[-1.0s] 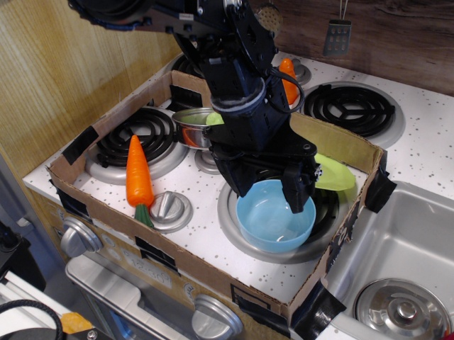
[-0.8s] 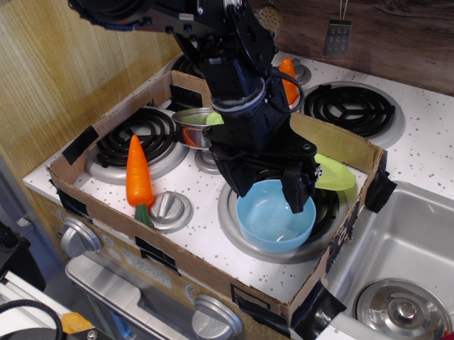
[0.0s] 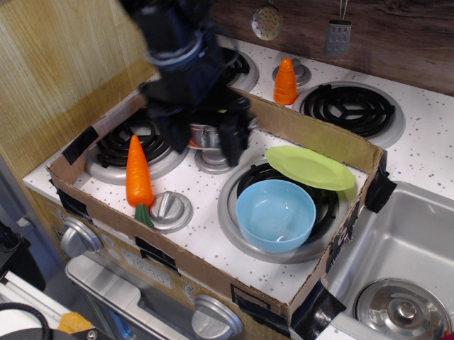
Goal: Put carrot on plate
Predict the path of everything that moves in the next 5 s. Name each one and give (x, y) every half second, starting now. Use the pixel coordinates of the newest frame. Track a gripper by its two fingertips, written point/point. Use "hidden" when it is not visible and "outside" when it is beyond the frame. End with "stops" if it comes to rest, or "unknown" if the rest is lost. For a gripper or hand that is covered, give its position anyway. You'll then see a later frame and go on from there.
orange toy carrot with green stem: (139, 182) (139, 182) (139, 182) (139, 180) (140, 178) (143, 156) (152, 125) (228, 122) (290, 123) (325, 133) (320, 143)
black robot gripper: (179, 153)/(233, 166) (143, 161)/(199, 167) (110, 174)/(166, 176) (116, 183)/(166, 183) (121, 191)/(166, 190) (124, 165)/(161, 166) (129, 133)/(171, 132) (208, 132)/(248, 127) (271, 133)/(308, 126) (306, 144)/(341, 134) (303, 157)/(331, 140)

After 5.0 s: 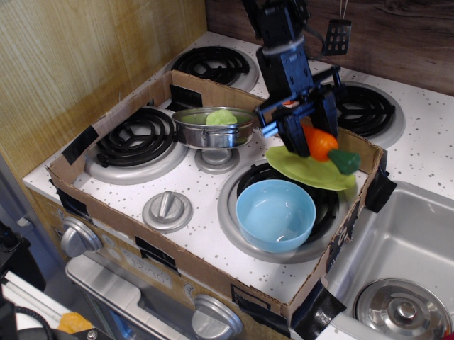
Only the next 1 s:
orange toy carrot with green stem: (320, 143) (326, 157) (338, 165)
black robot gripper: (303, 157)/(331, 140) (310, 170)/(338, 151) (315, 183)/(359, 163)

